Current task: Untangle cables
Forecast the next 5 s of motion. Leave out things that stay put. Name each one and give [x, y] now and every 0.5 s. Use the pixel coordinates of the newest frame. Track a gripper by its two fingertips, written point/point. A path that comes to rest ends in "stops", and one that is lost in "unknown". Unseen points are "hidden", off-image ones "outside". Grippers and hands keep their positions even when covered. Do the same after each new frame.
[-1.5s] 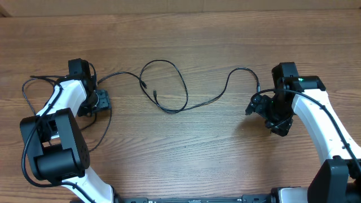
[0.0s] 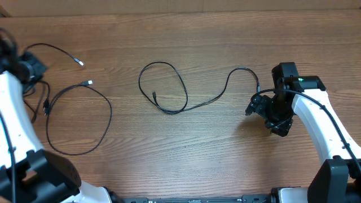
black cable with dark plugs: [38, 79] [40, 97] [42, 115] stops
black cable with silver plug: [190, 90] [190, 90] [190, 90] [190, 90] [191, 91] [195, 92] [163, 89] [131, 85] [95, 100] [101, 99] [95, 99]
robot's left gripper: [39, 75]/[39, 75] [35, 100]/[48, 85] [76, 67]/[94, 58] [164, 81]/[184, 85] [183, 105]/[197, 112] [189, 116]/[189, 116] [165, 86]/[165, 86] [49, 62]/[49, 62] [3, 90]/[4, 88] [73, 67]/[91, 59] [131, 79]/[152, 80]
robot's right gripper: [248, 115]/[271, 130] [248, 115]/[271, 130] [248, 115]/[271, 130] [248, 116]/[272, 132] [248, 116]/[272, 133] [250, 119]/[274, 135] [253, 120]/[278, 135] stops

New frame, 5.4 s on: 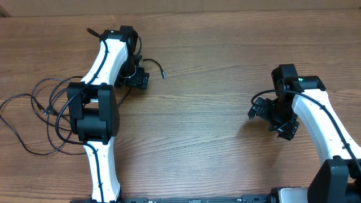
black cable with silver plug: [87, 99] [87, 99] [87, 101] [71, 92] [66, 95] [65, 102] [63, 107] stops
robot's left gripper: [122, 89]/[143, 91] [122, 95]/[141, 97] [131, 101]/[131, 101] [99, 76]/[100, 76] [45, 103]/[61, 88] [50, 101]/[70, 83] [101, 78]/[129, 73] [114, 104]/[144, 103] [112, 117]/[142, 117] [95, 120]/[130, 122] [96, 129]/[130, 131]
robot's right gripper: [253, 119]/[278, 135] [253, 119]/[278, 134] [253, 119]/[278, 134] [253, 119]/[278, 134] [253, 118]/[278, 134] [253, 118]/[278, 133] [232, 107]/[255, 117] [235, 97]/[262, 101] [253, 101]/[284, 104] [273, 125]/[308, 125] [273, 128]/[308, 129]

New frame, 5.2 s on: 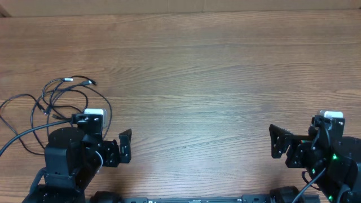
robot's left gripper: [96, 129]/[130, 132] [96, 130]/[130, 132] [96, 130]/[130, 132] [96, 130]/[130, 132] [96, 130]/[130, 132] [96, 130]/[130, 132] [96, 130]/[130, 133] [96, 130]/[130, 133] [96, 131]/[130, 133] [100, 131]/[132, 132] [103, 121]/[134, 124]
robot's right gripper: [273, 128]/[308, 129] [279, 119]/[315, 121] [280, 126]/[314, 127] [273, 114]/[305, 115] [275, 107]/[306, 108] [268, 110]/[298, 111] [262, 113]/[292, 113] stops

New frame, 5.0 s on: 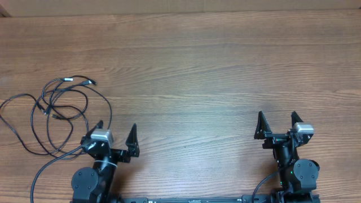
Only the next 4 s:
robot's left gripper: [103, 121]/[134, 124] [98, 110]/[130, 114] [104, 118]/[134, 120] stops

